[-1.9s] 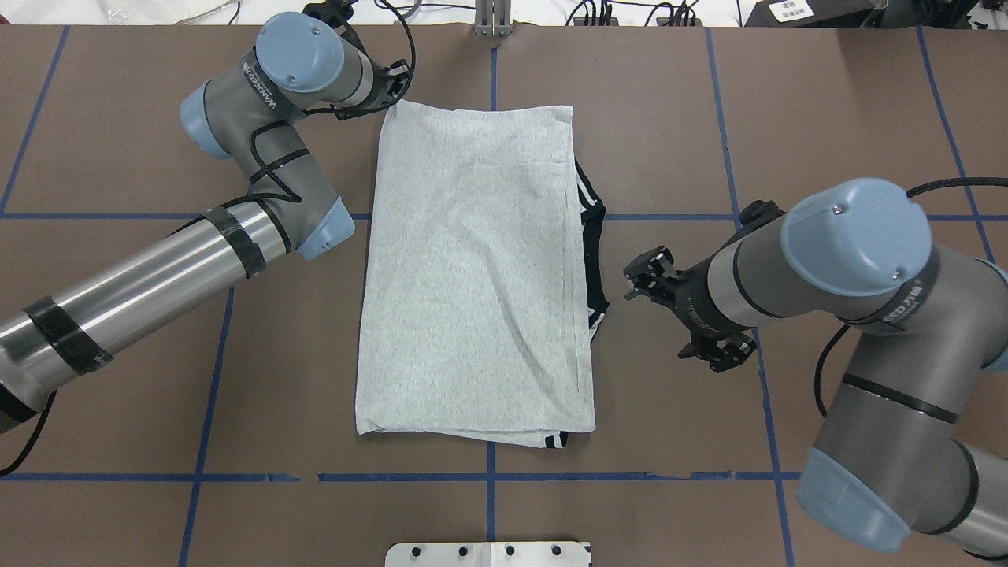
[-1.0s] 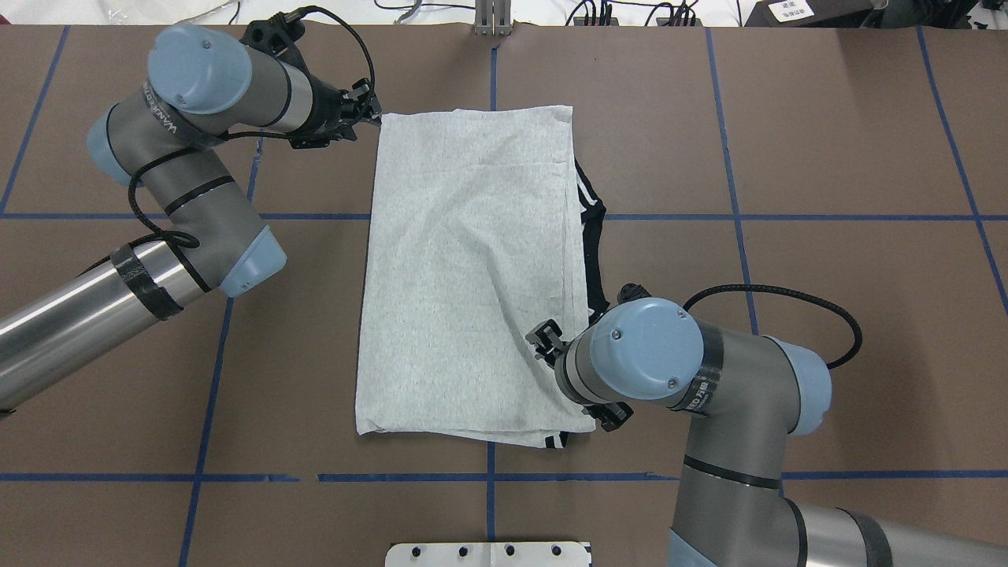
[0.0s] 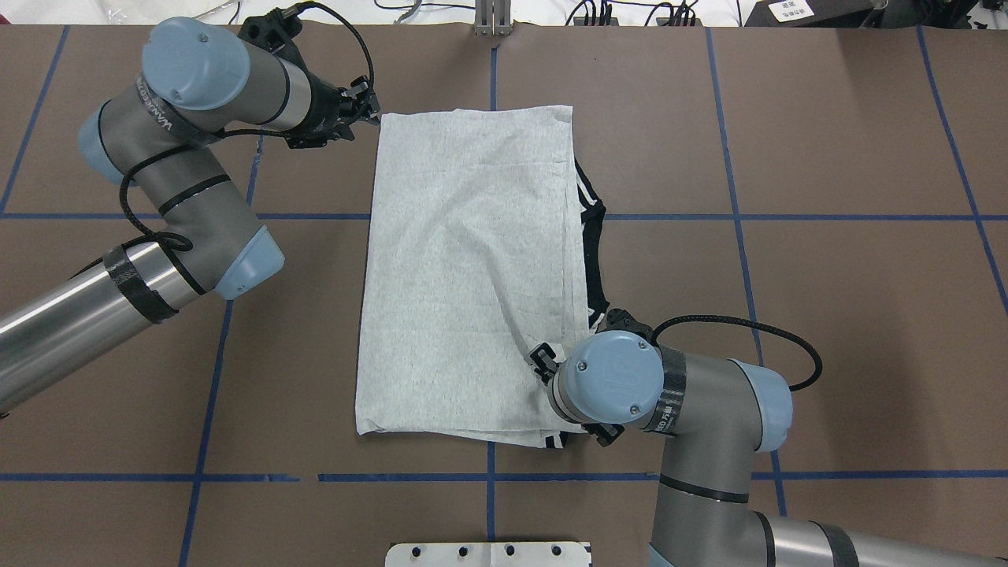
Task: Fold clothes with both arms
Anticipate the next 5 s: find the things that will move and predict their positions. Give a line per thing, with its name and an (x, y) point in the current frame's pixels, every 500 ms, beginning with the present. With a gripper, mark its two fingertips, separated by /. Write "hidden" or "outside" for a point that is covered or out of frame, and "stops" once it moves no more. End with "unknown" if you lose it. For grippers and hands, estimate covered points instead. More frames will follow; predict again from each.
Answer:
robot's left gripper: (353, 134)/(376, 119) (351, 134)/(374, 120) (350, 134)/(373, 120) (347, 133)/(370, 119) (342, 133)/(366, 119) (339, 134)/(363, 119) (340, 162)/(363, 145) (364, 274)/(386, 254) (382, 399)/(405, 377) (378, 440)/(401, 417) (386, 434)/(391, 429)
robot's right gripper: (543, 375)/(585, 421) (536, 373)/(577, 418) (538, 378)/(579, 424) (539, 381)/(573, 422) (550, 395)/(558, 406) (545, 381)/(548, 386) (555, 372)/(559, 377) stops

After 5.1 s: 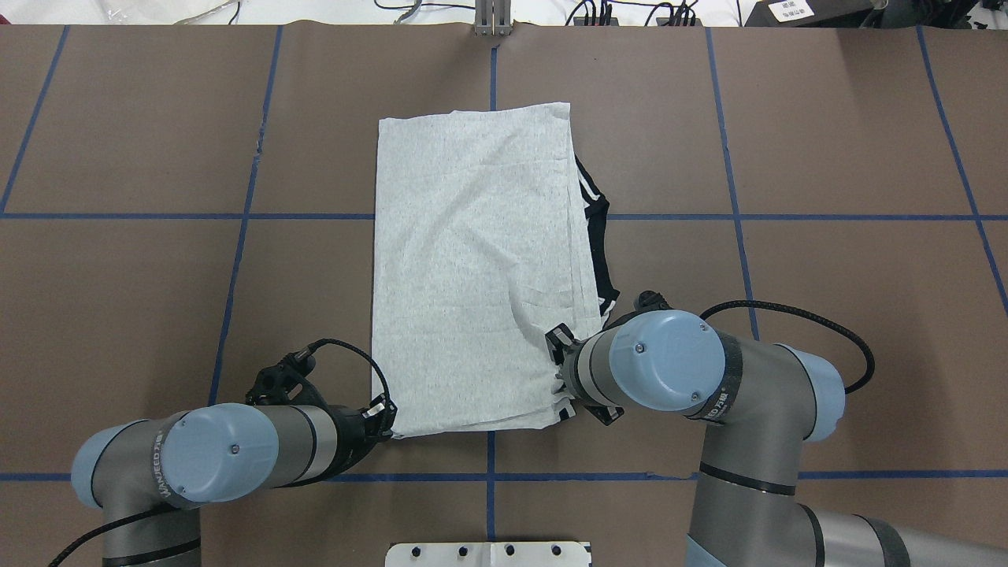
grey garment with black stripes: (484, 269) (494, 306) (509, 367) (509, 325) (509, 298) (503, 286) (500, 277) stops
robot's left gripper: (388, 432)/(388, 431) (389, 448)/(389, 448) (400, 471)/(400, 471) (407, 323)/(408, 322) (407, 247)/(407, 247) (406, 213)/(407, 212) (371, 155)/(384, 146) (354, 148)/(388, 129) (298, 165)/(336, 157) (144, 168)/(182, 175) outside/(7, 175)
robot's right gripper: (563, 375)/(566, 380) (578, 416)/(581, 421) (590, 455)/(593, 462) (593, 350)/(595, 356) (583, 289)/(585, 294) (573, 251)/(575, 256) (585, 151)/(604, 180) (591, 122)/(626, 166) (648, 143)/(691, 182) (817, 151)/(872, 176) (1003, 159)/outside

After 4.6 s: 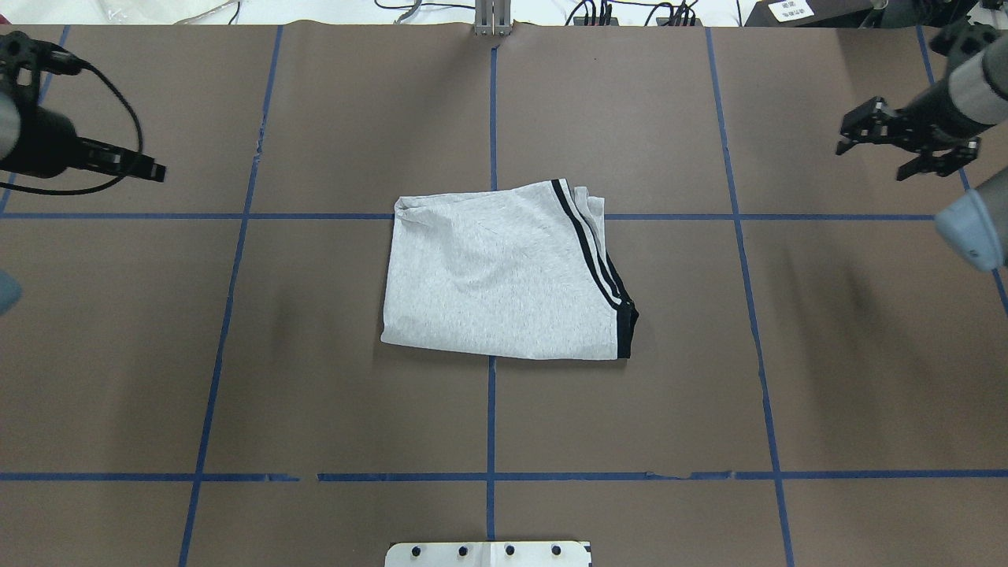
robot's left gripper: (126, 167)/(164, 175) outside outside outside outside outside outside outside outside outside outside
robot's right gripper: (839, 152)/(894, 175) outside outside outside outside stops

